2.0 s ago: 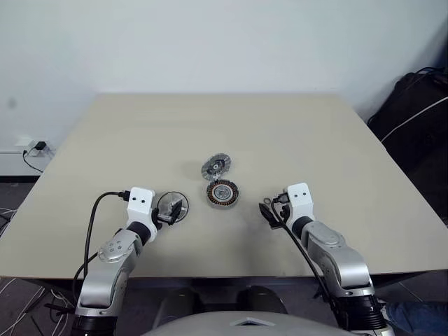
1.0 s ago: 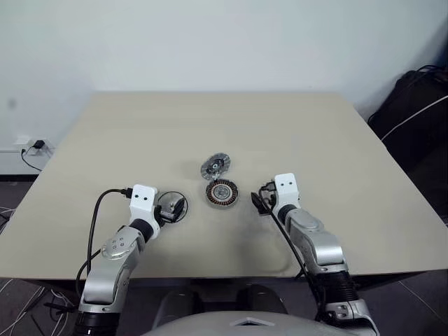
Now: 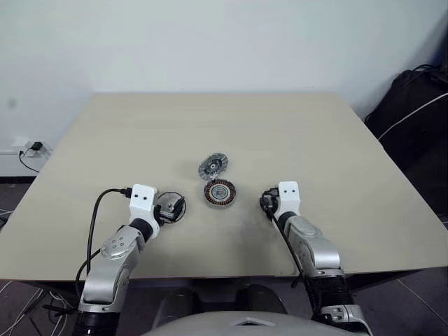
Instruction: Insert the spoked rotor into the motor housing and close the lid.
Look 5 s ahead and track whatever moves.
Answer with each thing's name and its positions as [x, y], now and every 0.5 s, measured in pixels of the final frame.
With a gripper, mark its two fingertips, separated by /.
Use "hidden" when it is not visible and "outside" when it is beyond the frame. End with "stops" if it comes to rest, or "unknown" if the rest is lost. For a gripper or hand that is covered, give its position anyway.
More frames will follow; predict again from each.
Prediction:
right gripper: [260, 198]/[270, 197] [262, 198]/[267, 197] [260, 194]/[271, 194] [256, 197]/[271, 196] [250, 198]/[272, 195] [259, 199]/[268, 197] [245, 188]/[250, 186] [225, 190]/[231, 188] [217, 193]/[223, 190] [215, 194]/[221, 191] [219, 191]/[224, 188]

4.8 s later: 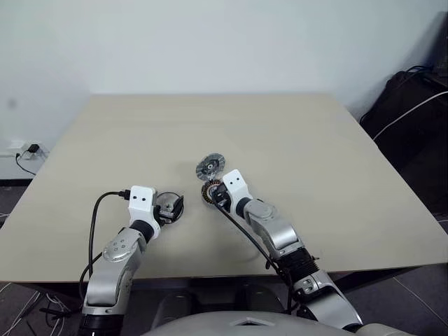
spoked rotor: [169, 208] [169, 208] [170, 207] [172, 207] [173, 206] [175, 202] [204, 185] [221, 179] [223, 184] [223, 188] [224, 191]
left gripper: [157, 203]/[183, 195] [157, 203]/[183, 195] [161, 206]/[180, 198] [166, 209]/[176, 201] [168, 211]/[173, 206] [169, 209]/[170, 206] [193, 194]/[194, 191] [209, 187]/[210, 184] [211, 189]/[212, 187] [211, 192]/[214, 185] [209, 192]/[216, 182]
right gripper: [215, 194]/[221, 191] [224, 186]/[230, 183] [232, 186]/[238, 183] [241, 186]/[246, 183] [241, 186]/[246, 183] [241, 186]/[246, 183] [241, 186]/[246, 183] [258, 191]/[263, 188] [267, 194]/[272, 192] stops

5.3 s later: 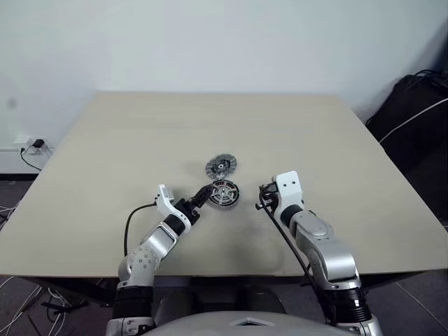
spoked rotor: [224, 192] [223, 192] [223, 192] [224, 192] [224, 192] [224, 192] [229, 198] [235, 205] [233, 207] [226, 207] [227, 208]
motor housing with copper coils: [224, 194] [223, 194] [223, 194] [224, 194] [224, 194] [224, 194] [229, 200] [235, 208] [233, 209] [226, 209] [227, 210]
round gray motor lid: [221, 167] [221, 166] [221, 166] [222, 166] [223, 166] [223, 166] [236, 173] [254, 183] [256, 189] [250, 191] [250, 197]
left gripper: [205, 193]/[214, 185] [178, 202]/[195, 199] [172, 206]/[190, 203] [175, 208]/[194, 204] stops
right gripper: [265, 192]/[270, 190] [236, 191]/[241, 189] [222, 193]/[228, 186] [218, 195]/[225, 183] [216, 200]/[221, 184] [218, 202]/[221, 185] [224, 200]/[226, 193] [230, 203]/[234, 197] [226, 204]/[229, 199] [220, 195]/[224, 190] [241, 148]/[247, 145]

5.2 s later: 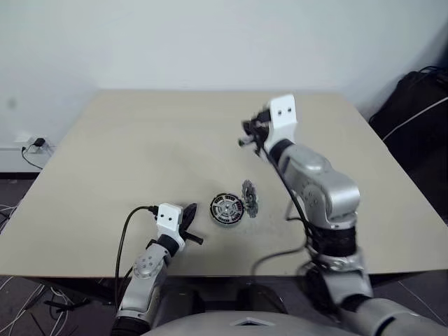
round gray motor lid: [250, 199] [248, 198] [249, 197] [250, 197] [240, 200] [230, 205] [226, 208] stops
right gripper: [249, 129]/[255, 127] [263, 200]/[266, 197] [255, 204]/[258, 200] [258, 202]/[261, 198] [246, 200]/[249, 197] [232, 201]/[234, 197] [222, 193]/[226, 190] [222, 188]/[227, 181] [221, 202]/[229, 188] [219, 211]/[230, 192] [219, 212]/[230, 193]

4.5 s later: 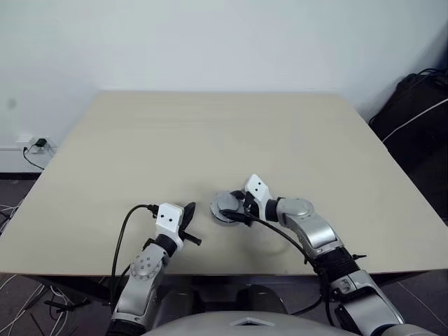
left gripper: [176, 206]/[195, 202] [176, 206]/[196, 202] [176, 206]/[196, 202] [181, 200]/[199, 196] [195, 197]/[210, 193] [212, 201]/[220, 198] [213, 203]/[219, 200] [216, 204]/[221, 201] [219, 205]/[224, 202] [218, 205]/[223, 202] [213, 205]/[217, 201]
right gripper: [219, 211]/[230, 192] [219, 212]/[230, 193] [218, 213]/[230, 193] [219, 212]/[230, 192] [218, 211]/[230, 192] [218, 212]/[230, 193] [219, 213]/[231, 194] [238, 211]/[254, 197] [244, 209]/[260, 205] [232, 208]/[243, 216] [235, 209]/[241, 217]

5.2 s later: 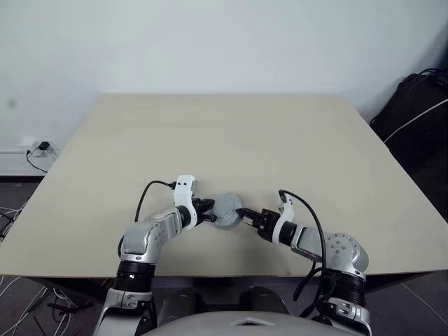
motor housing with copper coils: [227, 212] [224, 217] [226, 217] [227, 217] [225, 217] [220, 214] [221, 204] [218, 194] [211, 202] [208, 211] [208, 212]
round gray motor lid: [226, 209] [224, 214] [226, 214] [227, 215] [225, 213] [219, 210] [220, 200] [217, 189] [210, 198] [208, 207] [207, 208]
left gripper: [211, 205]/[215, 201] [213, 205]/[218, 201] [215, 206]/[221, 201] [215, 206]/[221, 201] [213, 205]/[220, 200] [174, 199]/[185, 189] [179, 211]/[184, 198] [198, 213]/[197, 197] [206, 213]/[206, 195] [207, 213]/[210, 197] [206, 214]/[209, 200]
right gripper: [236, 210]/[240, 218] [230, 220]/[235, 225] [225, 218]/[231, 225] [225, 216]/[231, 225] [227, 219]/[232, 226] [224, 214]/[230, 222] [226, 205]/[231, 214] [222, 195]/[229, 206] [217, 204]/[225, 214] [217, 209]/[225, 219] [218, 204]/[227, 215]

